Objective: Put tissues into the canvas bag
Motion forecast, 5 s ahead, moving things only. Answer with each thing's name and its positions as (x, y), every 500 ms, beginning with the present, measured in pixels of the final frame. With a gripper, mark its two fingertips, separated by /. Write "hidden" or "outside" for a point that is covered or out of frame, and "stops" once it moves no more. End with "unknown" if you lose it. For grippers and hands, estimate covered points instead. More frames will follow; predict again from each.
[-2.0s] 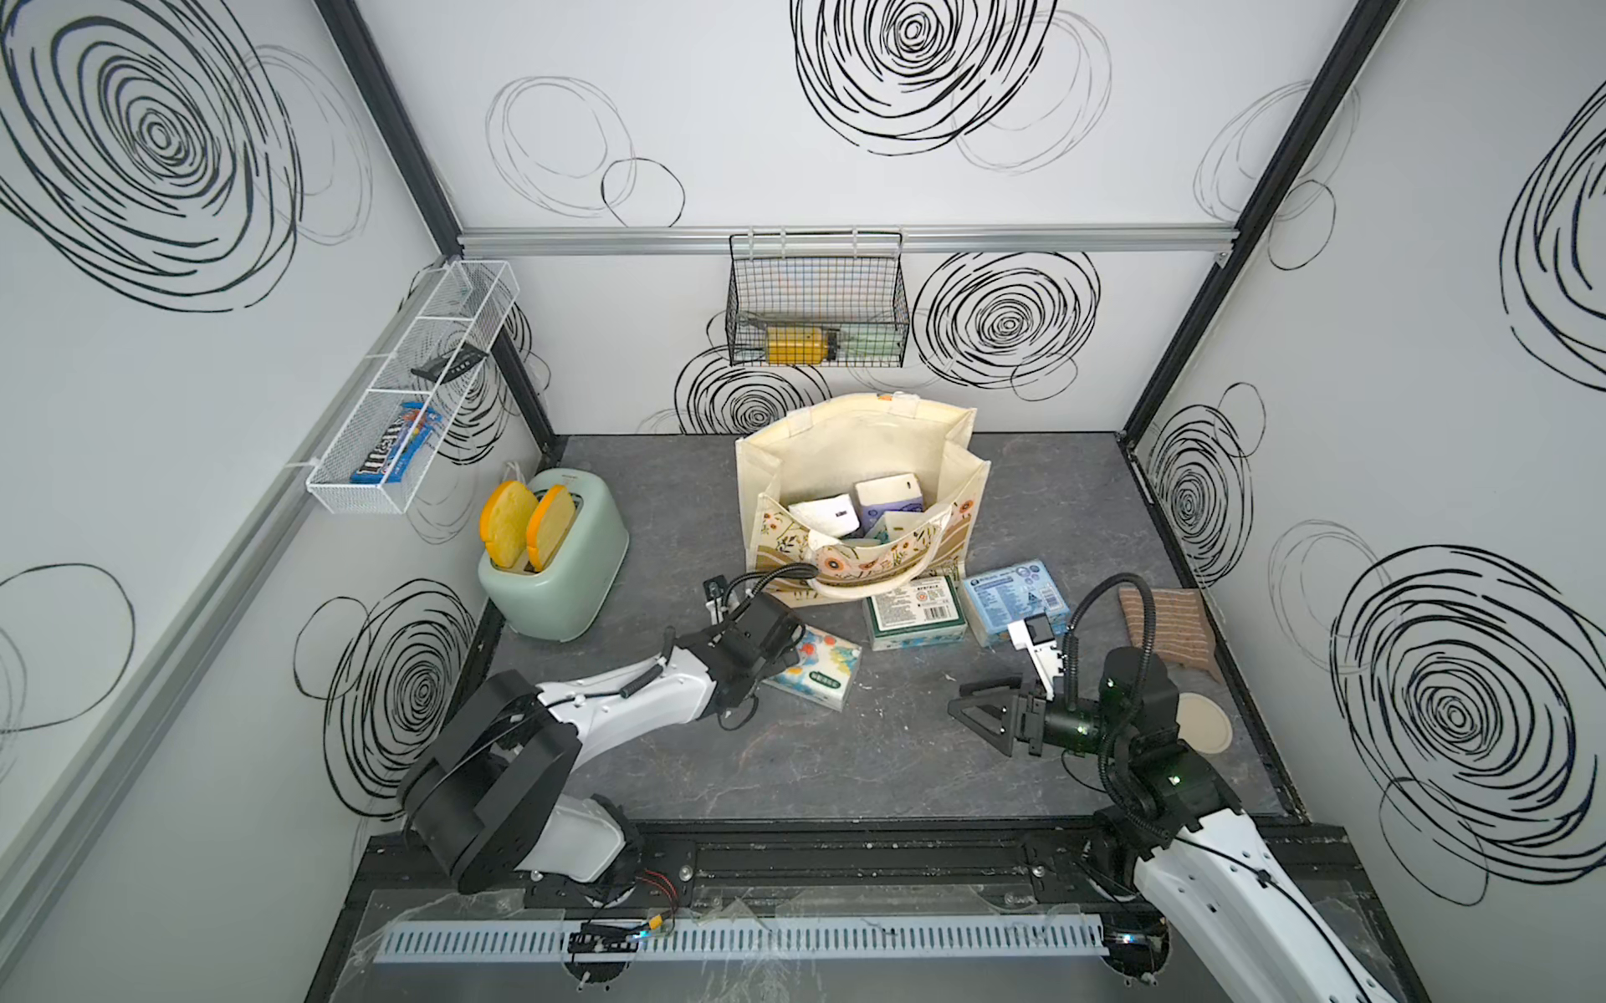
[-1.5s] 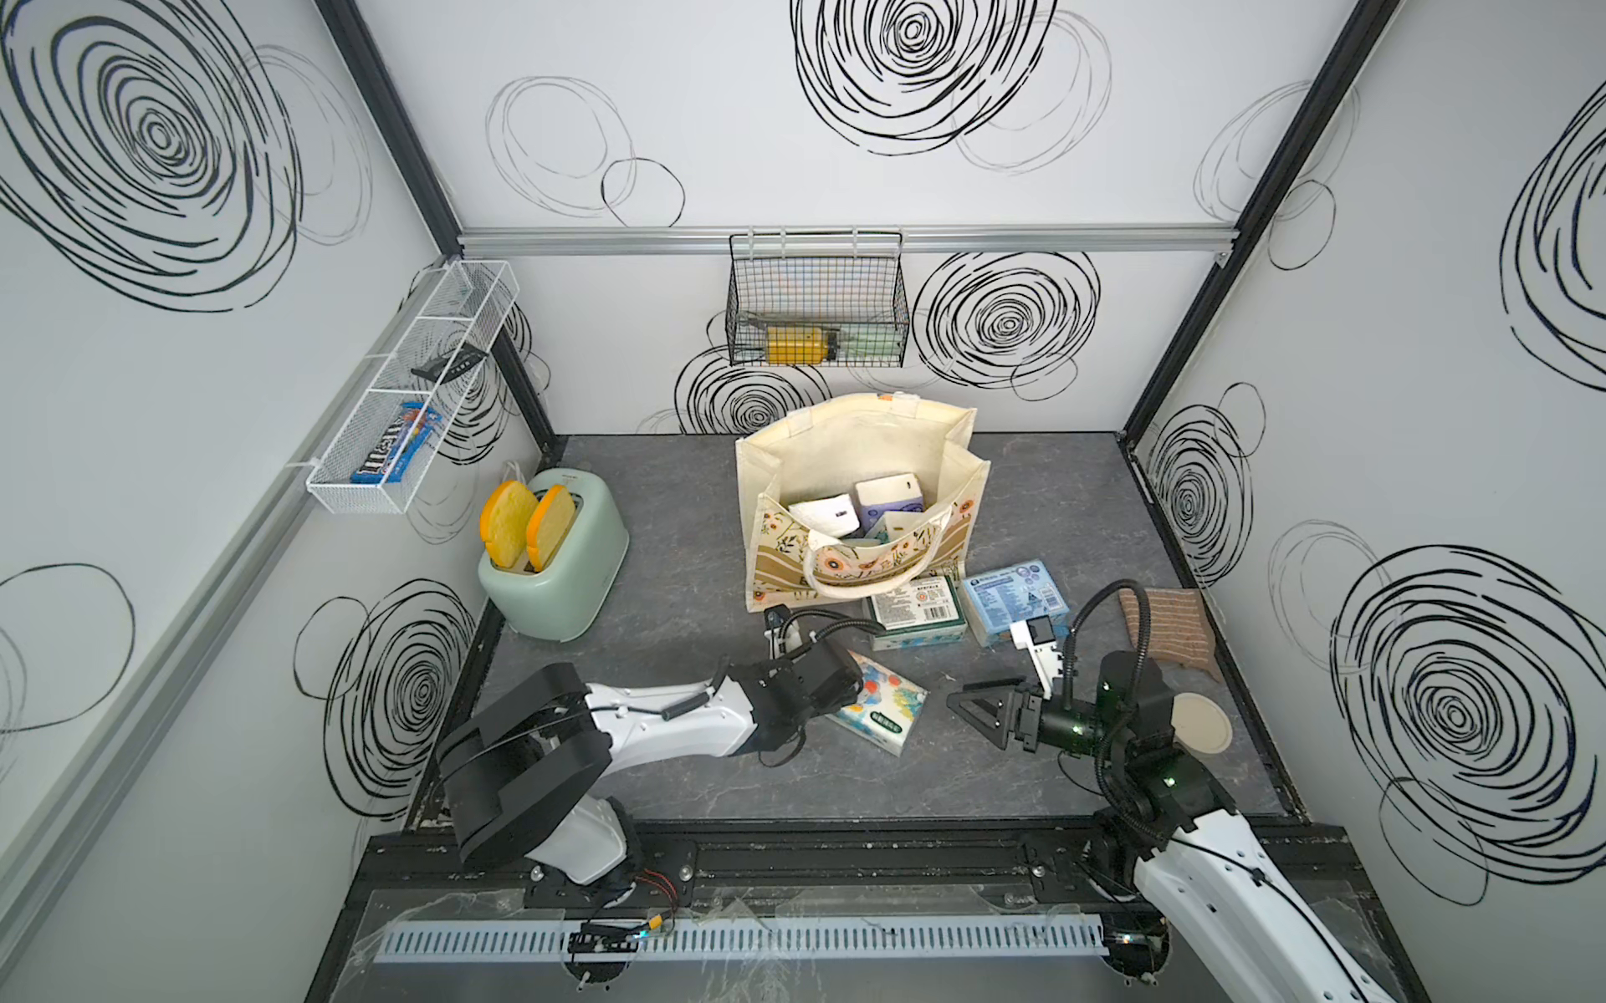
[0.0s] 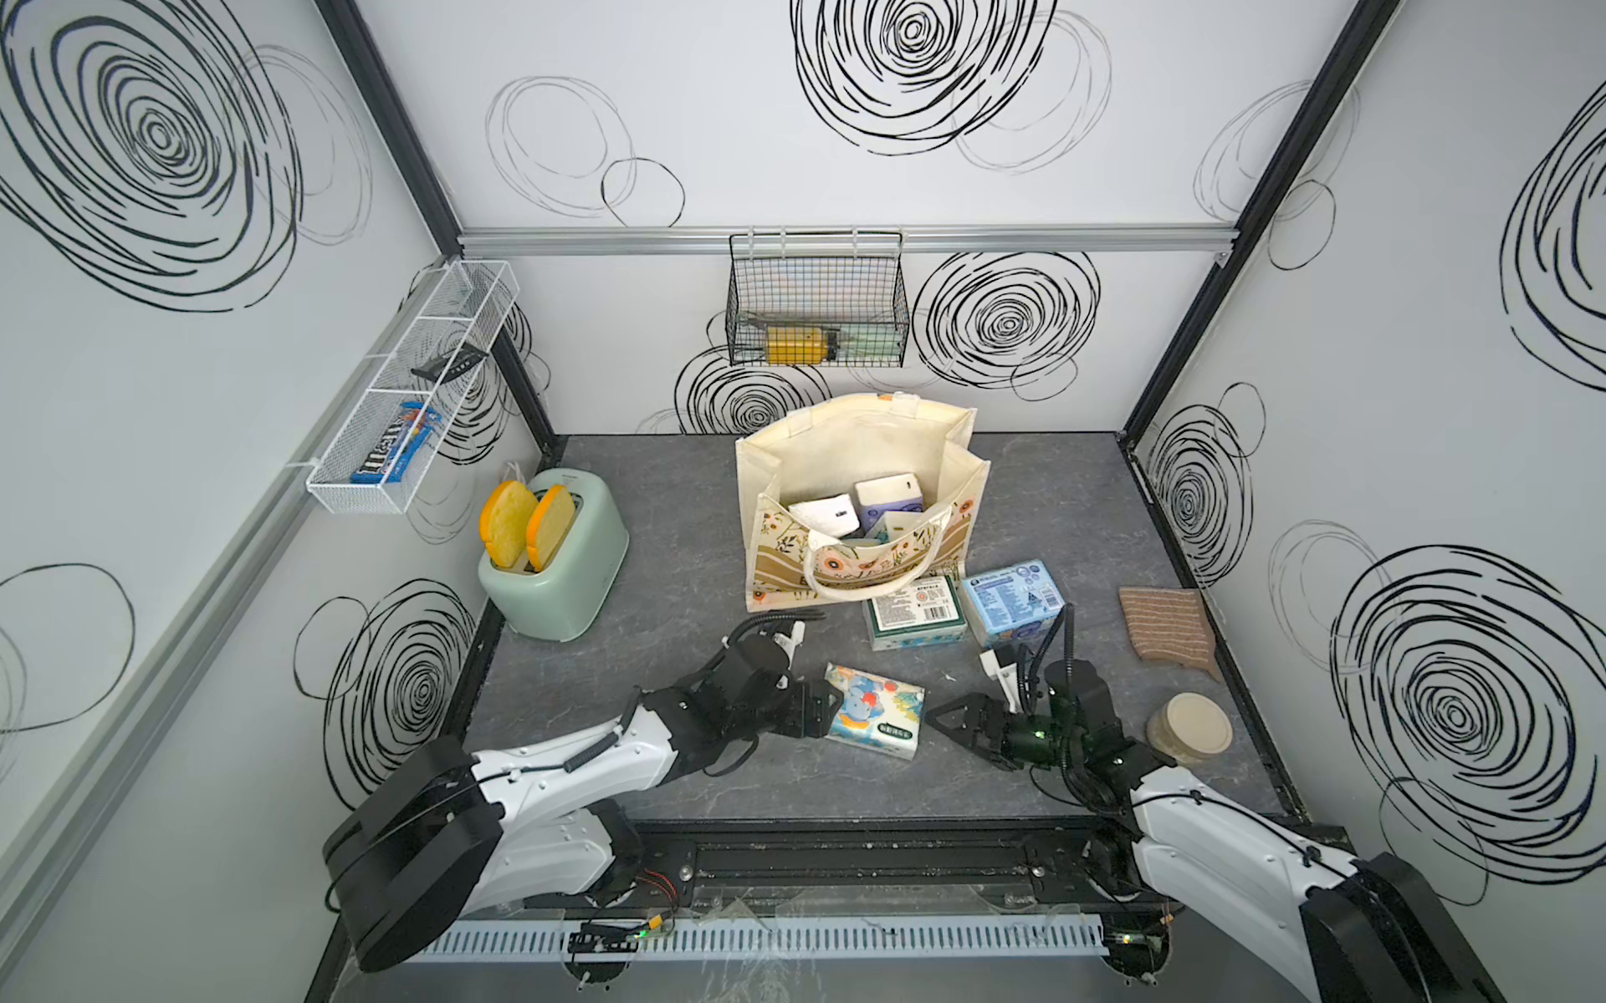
multicolored tissue pack: (871, 710) (871, 710) (871, 710) (871, 710) (870, 710) (868, 710) (868, 712) (868, 710) (888, 664) (932, 547) (915, 491)
robot's left gripper: (794, 691)/(842, 699) (811, 698)/(835, 704) (829, 699)/(831, 700) (824, 703)/(825, 703) (821, 705)/(823, 705) (821, 707)/(822, 707) (821, 710)/(823, 710) (821, 713)/(822, 713) (789, 655)/(832, 665) (662, 589)/(723, 599) (642, 610)/(706, 617)
robot's right gripper: (925, 719)/(950, 737) (928, 717)/(953, 733) (929, 717)/(953, 732) (929, 712)/(951, 726) (912, 725)/(933, 744) (897, 725)/(916, 742) (884, 713)/(903, 730) (873, 718)/(884, 728) (890, 675)/(901, 679) (947, 569)/(952, 566) (923, 460)/(933, 462)

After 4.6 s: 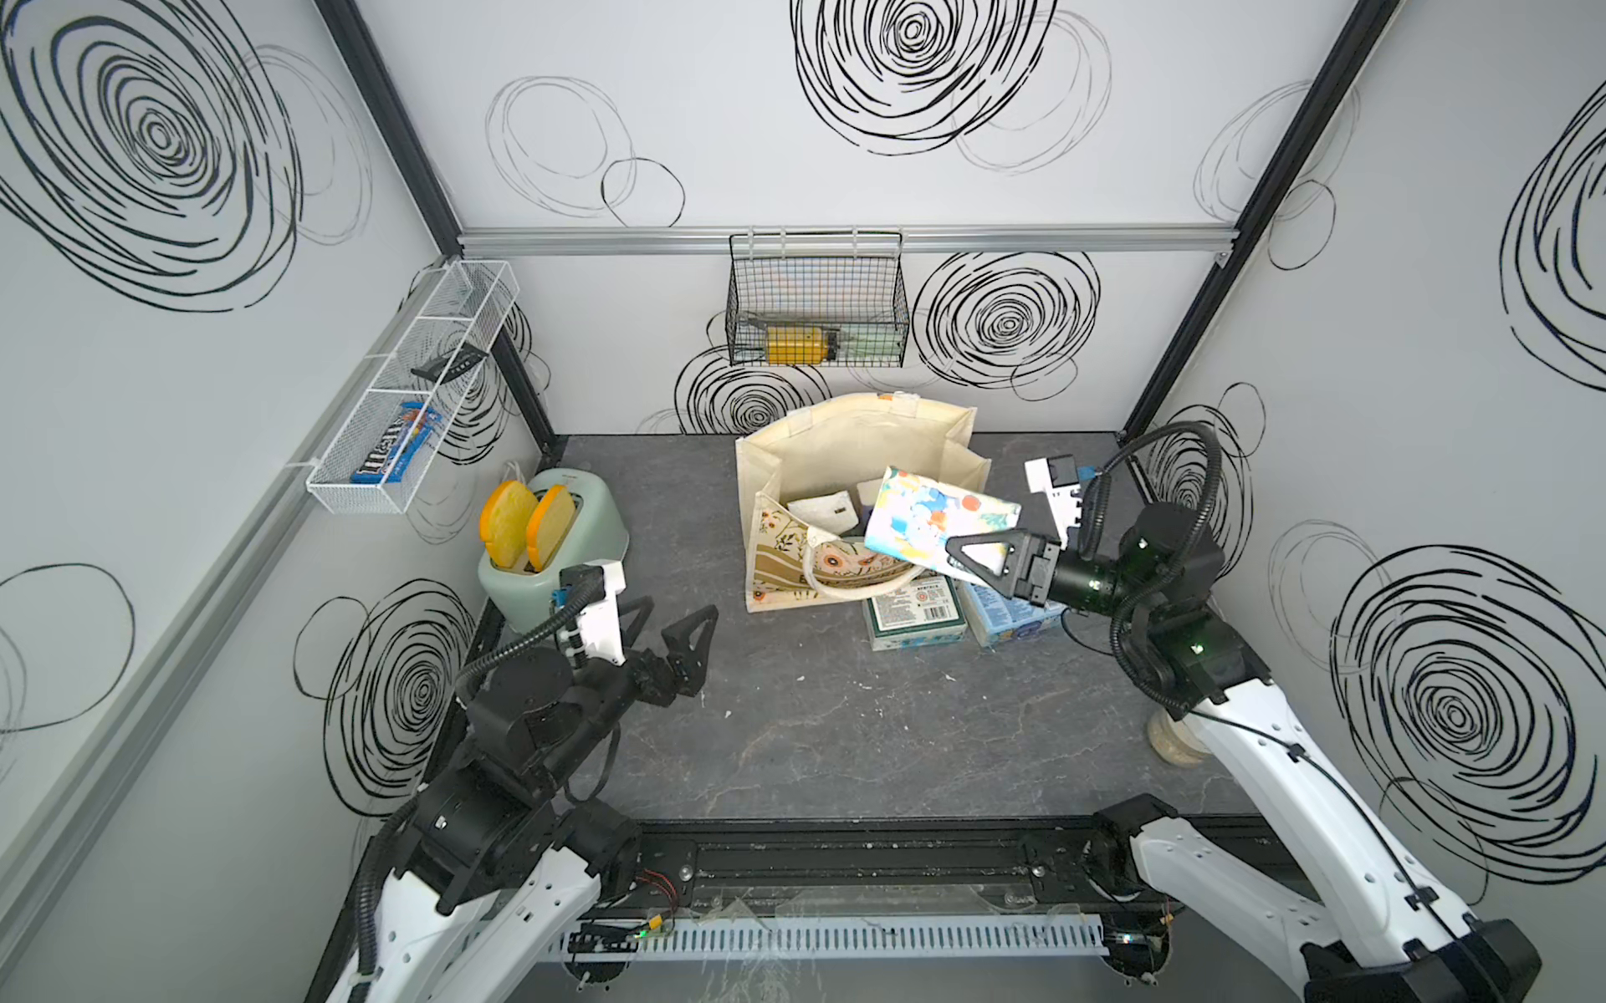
multicolored tissue pack: (941, 524) (909, 483) (877, 442) (821, 462) (812, 473) (828, 470) (830, 468) (836, 476) (865, 488) stops
robot's left gripper: (652, 599)/(715, 608) (642, 612)/(706, 619) (638, 612)/(702, 619) (638, 613)/(702, 620) (638, 612)/(702, 620) (638, 612)/(703, 619) (639, 612)/(703, 619) (641, 612)/(705, 619) (642, 613)/(707, 619) (661, 613)/(725, 621) (717, 624)/(772, 637)
robot's right gripper: (949, 543)/(954, 540) (910, 451)/(923, 456) (887, 397)/(906, 403) (813, 427)/(837, 430) (778, 442)/(818, 437) (818, 414)/(838, 412) (818, 448)/(843, 438) (829, 432)/(862, 417) (817, 397)/(851, 379) (934, 455)/(968, 443) (906, 598)/(928, 590)

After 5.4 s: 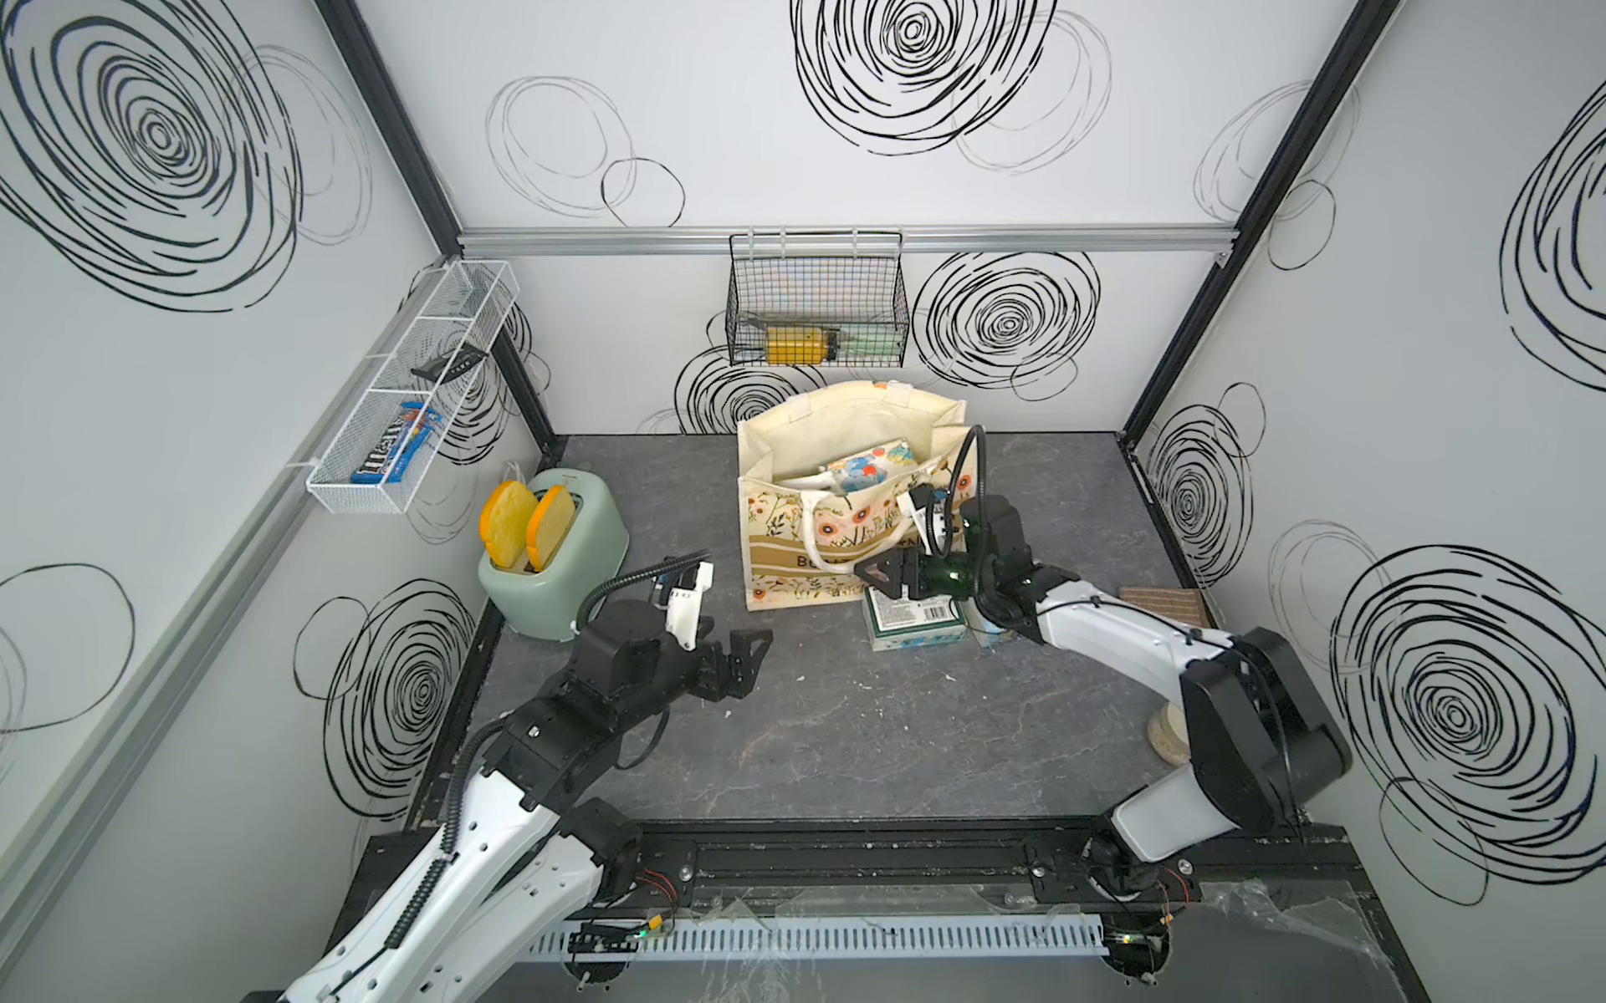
green and white tissue pack: (913, 612) (913, 612) (913, 612) (913, 612) (910, 616) (904, 622) (899, 629) (888, 652) stops
robot's left gripper: (715, 622)/(771, 636) (717, 624)/(776, 643) (734, 634)/(791, 654) (804, 659)/(862, 677) (834, 629)/(893, 639) (856, 614)/(904, 619) (855, 630)/(900, 634) (788, 675)/(831, 682) (773, 673)/(818, 675) (825, 644)/(858, 648) (842, 650)/(844, 650)
robot's right gripper: (857, 566)/(880, 564) (883, 527)/(908, 525) (969, 565)/(998, 557) (969, 624)/(994, 631) (942, 601)/(973, 609) (935, 605)/(968, 613) (915, 631)/(946, 633) (901, 729)/(924, 723) (937, 680)/(966, 687) (916, 669)/(940, 681) (905, 674)/(928, 682)

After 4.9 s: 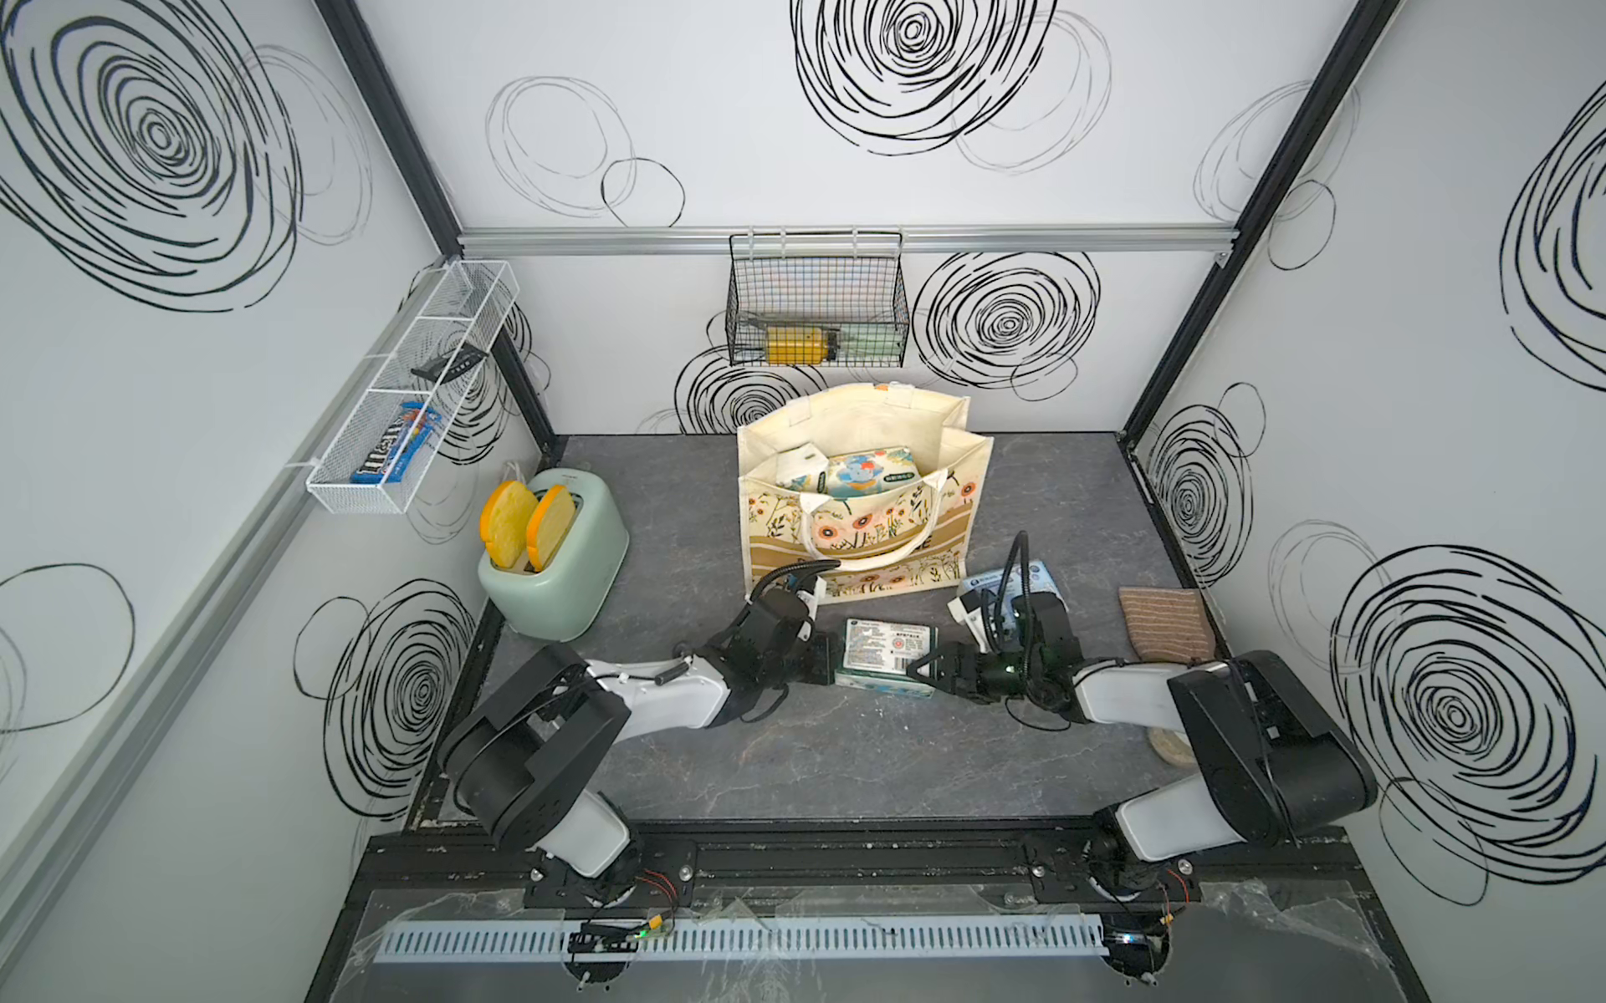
green and white tissue pack: (886, 654) (853, 685) (833, 692) (831, 690) (828, 690) (835, 685) (857, 580) (852, 403) (849, 417) (840, 444) (843, 475)
robot's left gripper: (844, 649)/(846, 649) (807, 682)/(808, 682) (786, 699)/(787, 699) (784, 700)/(785, 700) (783, 702)/(784, 702) (775, 698)/(809, 702) (681, 606)/(731, 627) (648, 631)/(699, 649) (654, 631)/(705, 648) stops
robot's right gripper: (907, 672)/(929, 681) (905, 684)/(929, 688) (878, 721)/(898, 721) (860, 711)/(880, 715) (836, 690)/(853, 694) (843, 689)/(856, 691) (868, 600)/(876, 597) (875, 387)/(889, 385) (860, 417)/(880, 417) (851, 422)/(874, 420) (845, 424)/(875, 421)

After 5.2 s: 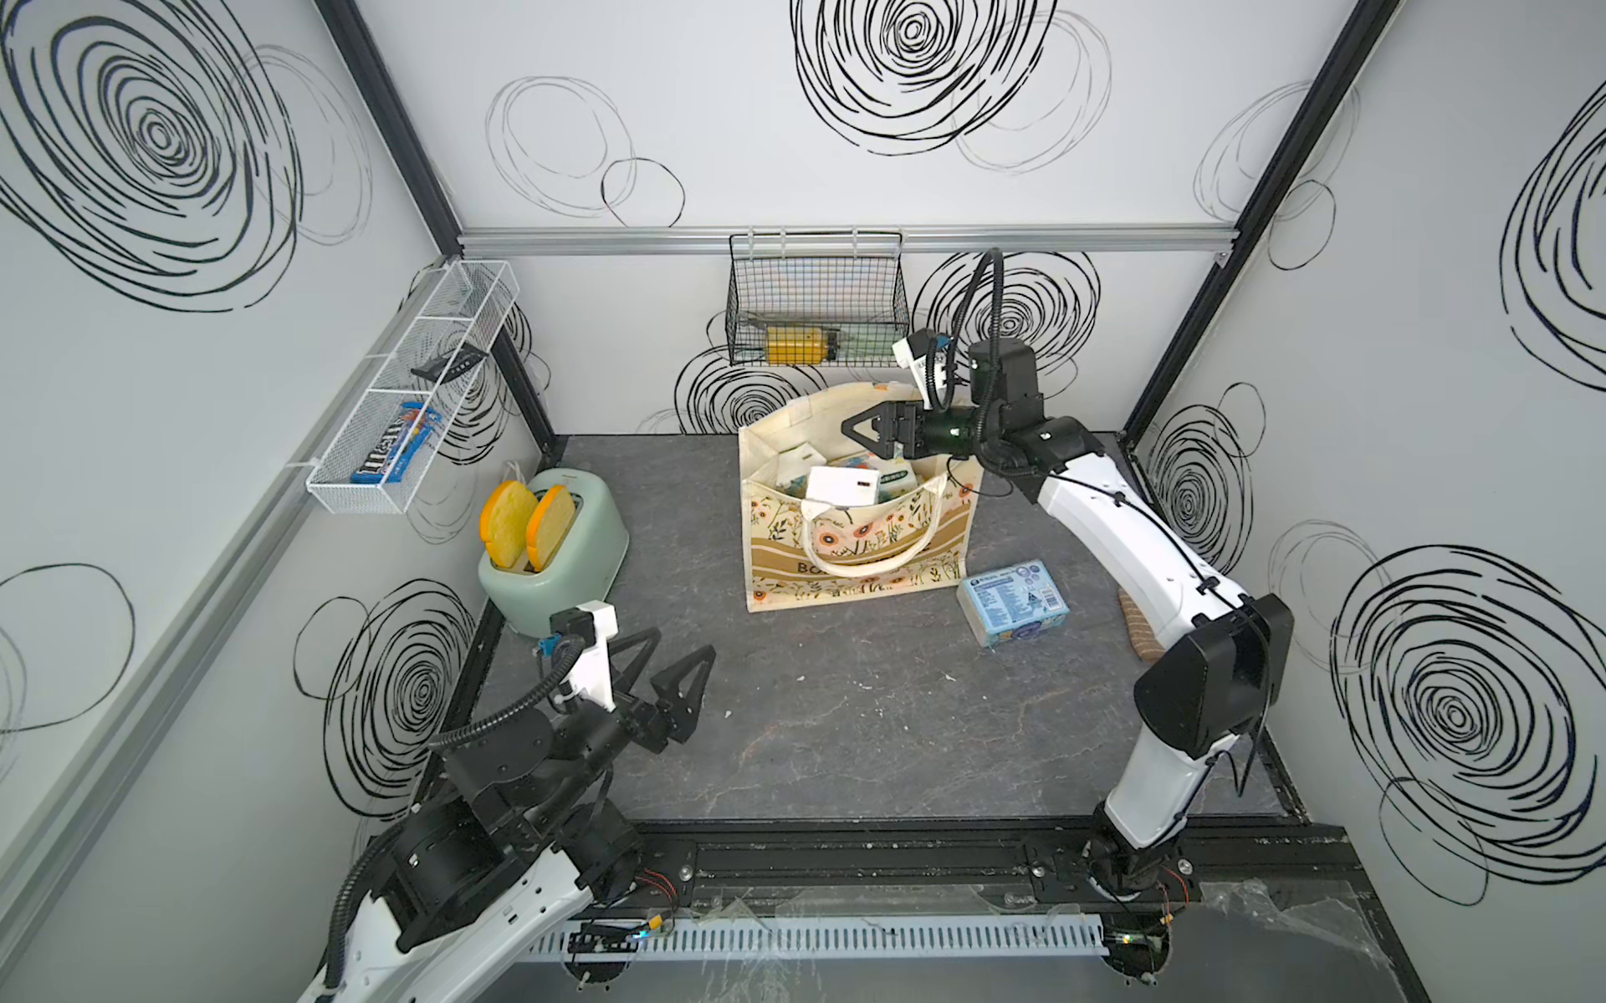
robot's left gripper: (660, 631)/(713, 648) (670, 630)/(724, 648) (683, 628)/(738, 643) (681, 630)/(736, 646) (682, 630)/(736, 647) (683, 630)/(737, 647) (704, 595)/(768, 609) (743, 446)/(794, 445) (759, 457)/(802, 458) (784, 449)/(844, 462) (787, 614)/(843, 639)
robot's right gripper: (844, 426)/(874, 423) (834, 452)/(863, 440) (834, 474)/(836, 473) (850, 452)/(855, 450) (861, 452)/(869, 449) (801, 465)/(808, 462) (955, 424)/(992, 420) (981, 506)/(1017, 504) (991, 547)/(1025, 538) (1006, 567)/(1048, 587) (1021, 565)/(1064, 597)

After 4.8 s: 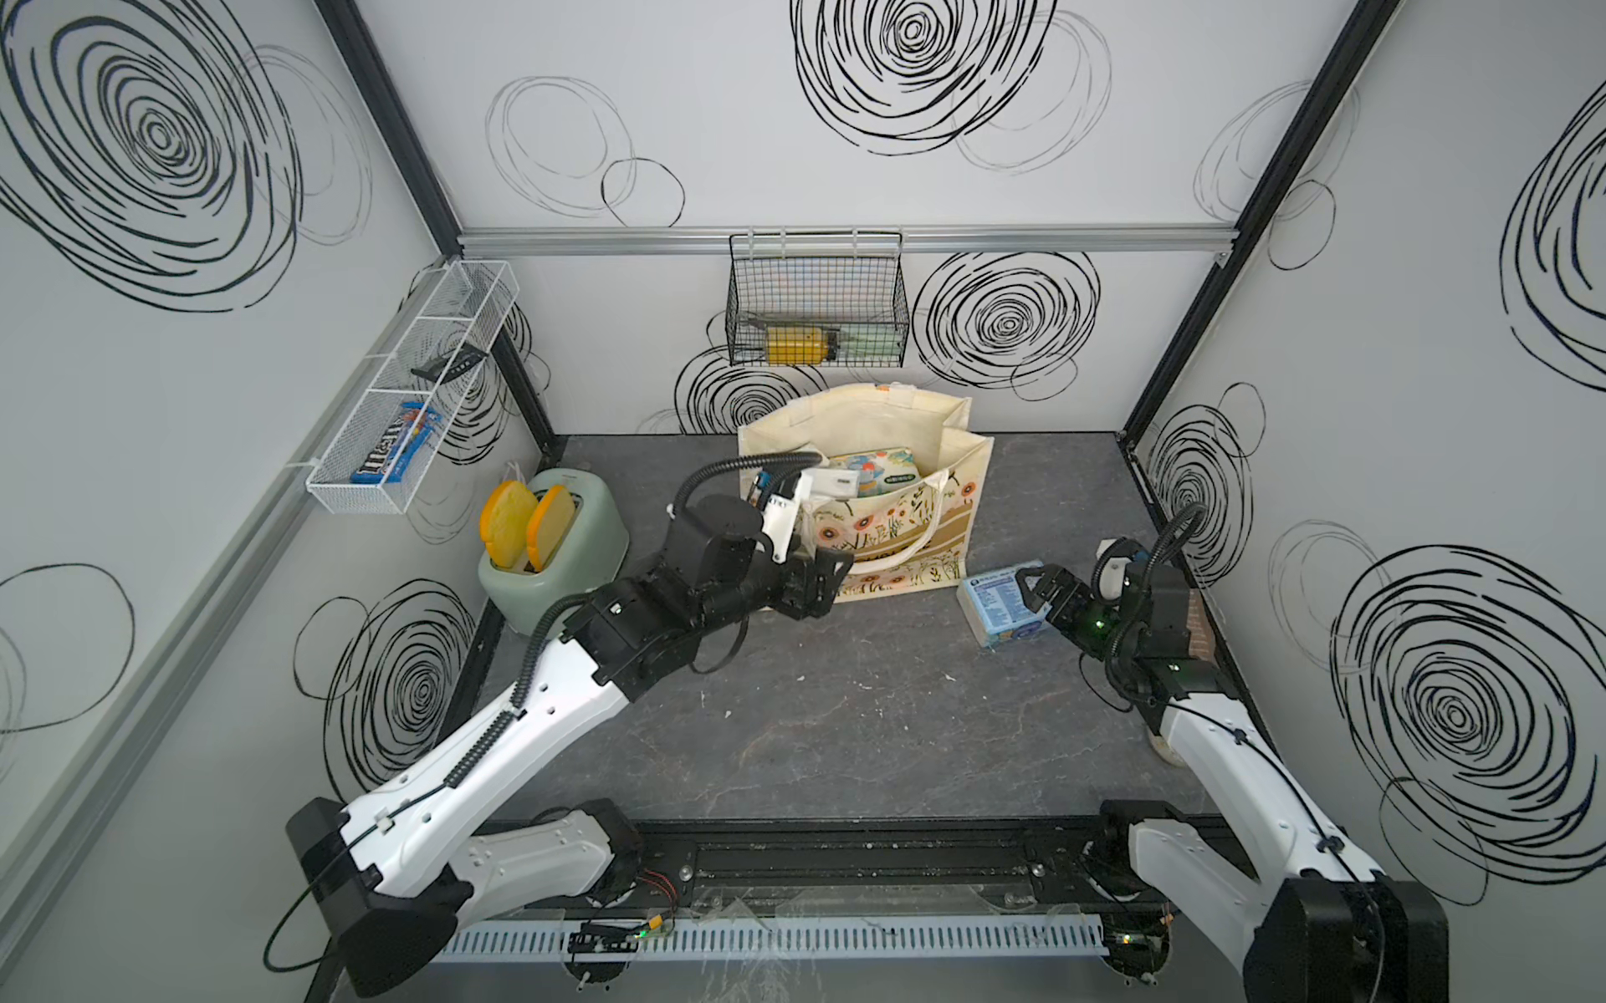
blue tissue pack: (1011, 602) (996, 613) (981, 624) (966, 634) (954, 639) (945, 654) (932, 679) (903, 715) stops
robot's left gripper: (801, 541)/(852, 560) (772, 647)/(823, 673) (768, 652)/(819, 684) (774, 657)/(826, 686) (774, 658)/(827, 686) (777, 663)/(831, 696) (779, 667)/(834, 700) (784, 710)/(838, 732) (818, 717)/(867, 736) (840, 711)/(879, 725) (848, 699)/(875, 708)
robot's right gripper: (1018, 573)/(1058, 605) (1029, 537)/(1076, 568) (998, 542)/(1047, 571) (959, 617)/(1010, 639) (960, 608)/(1015, 622) (964, 592)/(992, 598) (922, 641)/(951, 644) (904, 654)/(936, 652) (954, 698)/(983, 701) (942, 723)/(968, 732) (935, 729)/(958, 738)

